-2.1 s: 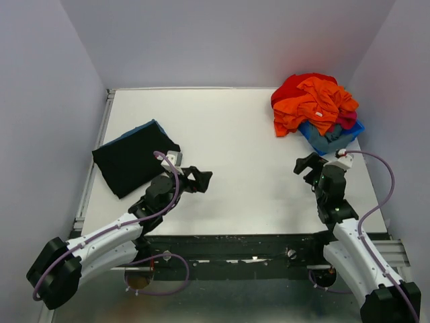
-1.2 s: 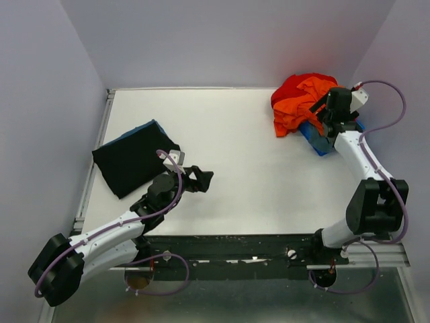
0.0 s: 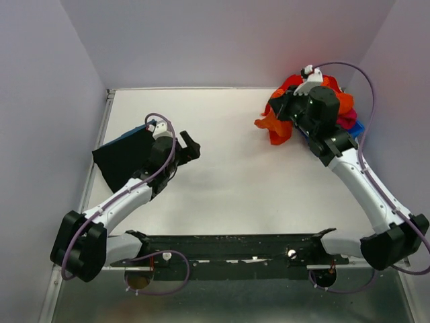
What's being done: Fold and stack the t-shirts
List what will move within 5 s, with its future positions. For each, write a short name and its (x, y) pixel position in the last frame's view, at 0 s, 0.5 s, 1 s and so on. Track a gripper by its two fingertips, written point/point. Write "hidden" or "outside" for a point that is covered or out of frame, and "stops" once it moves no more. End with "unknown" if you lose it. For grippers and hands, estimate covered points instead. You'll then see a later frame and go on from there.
orange t-shirt: (304, 108) (297, 114) (289, 120) (252, 154) (233, 172) (233, 172) (234, 172) (236, 171) (243, 166) (240, 127) (228, 95)
robot's left gripper: (180, 151)/(198, 145) (187, 158)/(205, 152) (183, 154)/(198, 145) (172, 147)/(187, 137) (189, 150)/(205, 144) (197, 174)/(211, 173) (211, 196)/(223, 199) (215, 196)/(229, 202) (221, 202)/(221, 202) (216, 120)/(216, 120) (176, 82)/(176, 82)
robot's right gripper: (271, 100)/(271, 100) (281, 135)/(281, 135) (247, 149)/(247, 149) (225, 159)/(225, 159) (256, 162)/(256, 162) (254, 164)/(254, 164) (254, 164)/(254, 164) (253, 163)/(253, 163) (259, 159)/(259, 159) (267, 96)/(267, 96) (270, 69)/(270, 69)

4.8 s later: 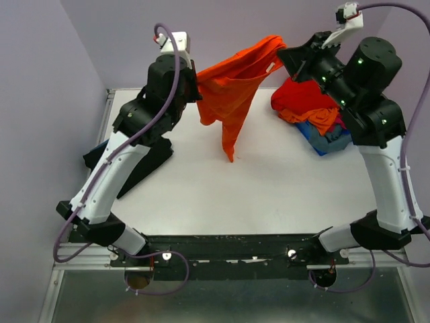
orange t-shirt: (233, 86) (228, 121) (228, 159) (228, 197) (231, 194) (234, 190) (237, 188) (239, 188) (245, 194) (248, 199) (248, 199)
robot's left gripper: (194, 80)/(194, 80) (186, 71)/(186, 71) (236, 156)/(254, 163) (193, 167)/(209, 167) (192, 177)/(207, 177) (205, 186)/(220, 187) (224, 183)/(236, 184) (237, 195)/(237, 195) (264, 235)/(274, 243) (227, 184)/(242, 188) (191, 177)/(207, 176)
robot's right gripper: (280, 51)/(280, 51) (273, 83)/(273, 83) (281, 149)/(298, 153) (255, 168)/(265, 168) (257, 179)/(260, 179) (260, 155)/(260, 155) (269, 136)/(269, 136) (274, 130)/(274, 130) (273, 104)/(278, 105) (263, 135)/(274, 137) (256, 140)/(267, 141)

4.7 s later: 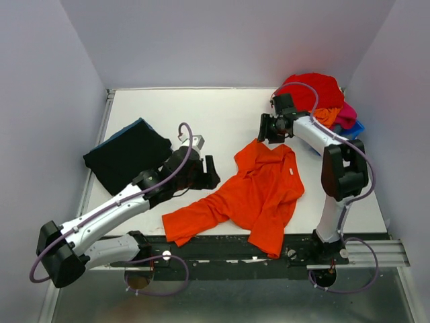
orange t-shirt: (248, 199) (248, 199) (248, 199) (252, 186) (254, 179) (254, 179) (251, 158) (246, 130) (250, 145) (253, 157) (252, 157)
robot's left gripper: (204, 179)/(220, 180) (189, 177)/(205, 175) (190, 175)/(205, 173) (196, 175)/(212, 174) (218, 157)/(232, 159) (227, 164)/(235, 165) (229, 163)/(229, 163) (214, 103)/(214, 103) (235, 138)/(235, 138) (206, 160)/(220, 163) (197, 173)/(209, 173)
robot's right gripper: (258, 141)/(269, 142) (255, 142)/(267, 143) (255, 144)/(255, 144) (258, 105)/(258, 105) (261, 101)/(261, 101) (262, 101)/(262, 101) (267, 94)/(267, 94) (290, 61)/(290, 61) (301, 72)/(301, 72) (307, 110)/(307, 110) (304, 108)/(304, 108)

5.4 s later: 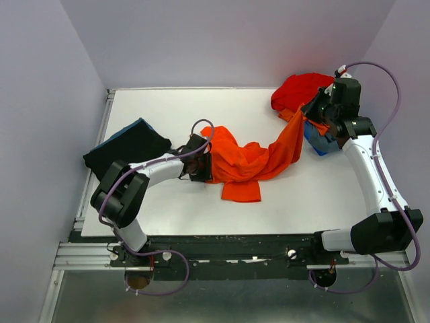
orange t-shirt: (252, 157) (243, 134) (234, 111) (224, 94) (219, 85) (213, 76) (221, 67) (232, 125) (234, 144) stops
robot's left gripper: (205, 179)/(212, 179) (205, 169)/(205, 169) (155, 84)/(155, 84) (110, 61)/(110, 61) (77, 43)/(77, 43) (120, 41)/(120, 41) (132, 61)/(132, 61) (166, 137)/(166, 137) (158, 175)/(158, 175) (160, 174)/(160, 174) (158, 162)/(158, 162)
robot's right gripper: (304, 108)/(304, 108) (303, 108)/(303, 108) (313, 44)/(313, 44) (342, 55)/(342, 55) (401, 34)/(401, 34) (315, 37)/(315, 37) (331, 46)/(331, 46) (313, 137)/(313, 137) (323, 165)/(323, 165) (298, 154)/(298, 154) (295, 127)/(295, 127)

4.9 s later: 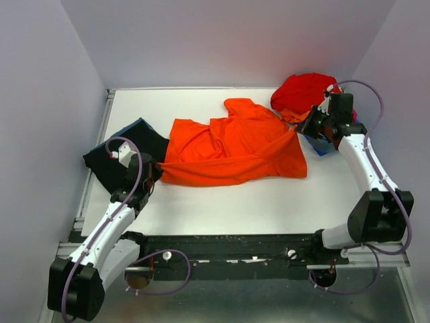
orange t-shirt: (233, 147) (232, 147) (231, 147) (231, 147) (231, 147) (231, 147) (231, 147) (231, 147) (229, 147) (224, 149) (226, 151)
folded black and blue shirt stack: (127, 157) (127, 157) (127, 157) (127, 157) (125, 155) (123, 150) stops
robot's left gripper: (158, 164)/(158, 164) (160, 160)/(160, 160) (150, 157)/(160, 147) (153, 143)/(153, 143) (146, 145)/(146, 145) (142, 136)/(143, 136) (158, 160)/(164, 151) (159, 183)/(165, 173) (154, 176)/(154, 176) (148, 179)/(148, 179) (149, 180)/(149, 180)
robot's right gripper: (296, 130)/(296, 130) (287, 123)/(287, 123) (277, 124)/(290, 128) (269, 145)/(269, 145) (268, 143)/(268, 143) (279, 145)/(284, 148) (299, 162)/(305, 167) (297, 164)/(303, 170) (295, 167)/(302, 174) (290, 173)/(296, 180) (307, 173)/(307, 173)

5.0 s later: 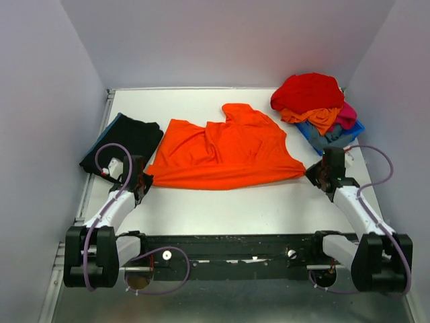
orange t-shirt: (226, 151) (227, 153) (227, 154) (227, 155) (227, 155) (227, 155) (227, 155) (227, 155) (227, 154) (228, 157) (229, 163)
robot's left gripper: (149, 180)/(149, 180) (147, 179)/(158, 164) (144, 170)/(155, 158) (145, 173)/(155, 160) (145, 171)/(155, 159) (148, 169)/(157, 159) (151, 170)/(157, 163) (152, 167)/(152, 167) (149, 159)/(149, 159) (151, 181)/(151, 181) (153, 191)/(153, 191)
robot's right gripper: (307, 173)/(307, 173) (302, 161)/(314, 171) (268, 140)/(280, 144) (266, 147)/(273, 149) (275, 152)/(275, 152) (280, 167)/(280, 167) (281, 164)/(281, 164) (283, 165)/(283, 165) (288, 154)/(288, 154) (286, 188)/(286, 188) (282, 204)/(296, 211)

